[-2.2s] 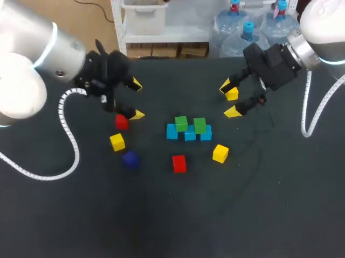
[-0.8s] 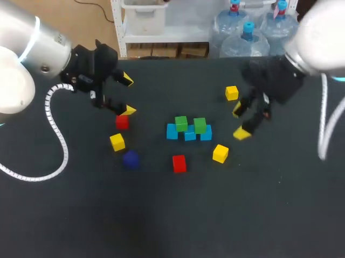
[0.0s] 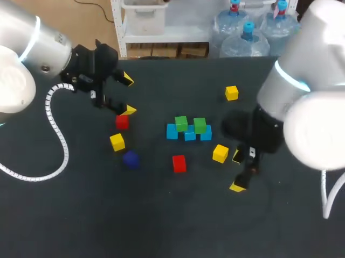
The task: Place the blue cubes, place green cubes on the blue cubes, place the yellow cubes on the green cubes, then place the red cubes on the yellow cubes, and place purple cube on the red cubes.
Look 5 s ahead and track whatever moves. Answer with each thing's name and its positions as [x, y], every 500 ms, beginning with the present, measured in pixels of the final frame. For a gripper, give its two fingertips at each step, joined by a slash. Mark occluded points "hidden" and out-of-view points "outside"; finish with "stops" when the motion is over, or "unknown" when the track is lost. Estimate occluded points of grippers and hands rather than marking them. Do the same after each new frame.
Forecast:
robot's right gripper: [235, 189]/[237, 162] [232, 193]/[235, 165] [231, 186]/[235, 160] [232, 179]/[235, 153] [229, 180]/[232, 155] [230, 184]/[233, 159] [233, 178]/[236, 152] [230, 175]/[231, 150] [227, 173]/[228, 149] [232, 172]/[232, 147] [227, 171]/[229, 147]

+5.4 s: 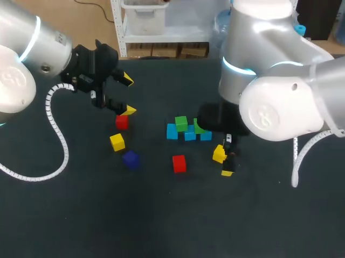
robot's right gripper: [227, 174]/[228, 150] [227, 170]/[228, 146] [229, 173]/[230, 149] [228, 172]/[230, 148] [228, 171]/[230, 147] [227, 171]/[228, 148] [226, 172]/[227, 149] [226, 175]/[227, 152] [227, 172]/[228, 154] [228, 174]/[229, 153] [240, 168]/[230, 144]

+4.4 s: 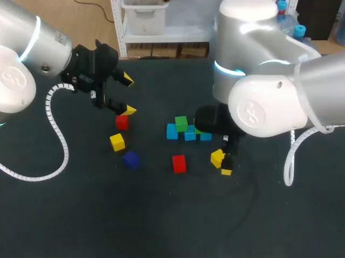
yellow cube: [218, 159] [219, 159] [219, 159] [219, 159] [219, 159] [219, 159] [220, 163] [212, 148] [200, 123] [192, 118] [193, 119]
robot's right gripper: [227, 172]/[228, 155] [237, 167]/[230, 143] [240, 178]/[223, 154] [234, 173]/[218, 150] [231, 170]/[216, 148] [229, 173]/[216, 149] [226, 171]/[219, 157] [220, 159]/[218, 150] [202, 125]/[200, 116] [195, 121]/[194, 113] [195, 122]/[194, 114]

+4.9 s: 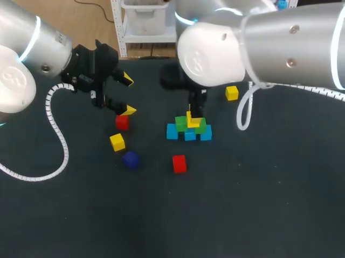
robot's right gripper: [196, 122]/[194, 114] [195, 121]/[194, 113] [195, 120]/[193, 112] [194, 119]/[193, 112] [194, 118]/[192, 111] [193, 118]/[192, 111] [194, 123]/[191, 105] [208, 111]/[208, 90] [230, 101]/[229, 81] [231, 95]/[230, 77] [254, 94]/[253, 77]

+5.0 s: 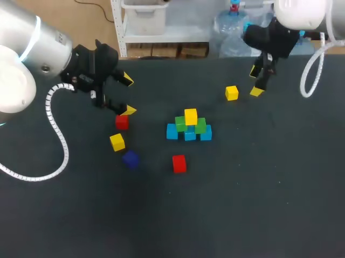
yellow cube: [232, 93] [232, 93] [232, 93] [232, 93] [232, 93] [232, 93] [231, 94] [231, 91] [223, 82] [210, 102] [210, 112]
robot's right gripper: [254, 94]/[253, 77] [246, 99]/[234, 82] [240, 96]/[229, 79] [239, 100]/[230, 83] [238, 103]/[231, 86] [238, 103]/[232, 89] [236, 99]/[233, 93] [234, 95]/[233, 89] [224, 85]/[223, 79] [214, 108]/[213, 102] [214, 118]/[213, 112]

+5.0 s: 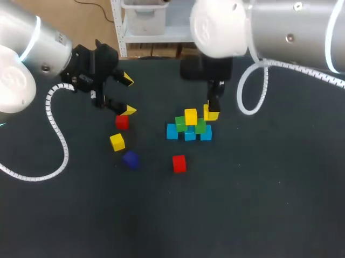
yellow cube: [210, 112] [206, 114] [206, 115] [206, 116] stops
robot's right gripper: [214, 118]/[213, 112] [210, 121]/[209, 113] [209, 122]/[208, 115] [209, 122]/[208, 114] [209, 122]/[207, 115] [208, 122]/[206, 114] [208, 122]/[206, 114] [207, 122]/[205, 114] [206, 122]/[204, 113] [207, 123]/[204, 101] [228, 99]/[226, 77]

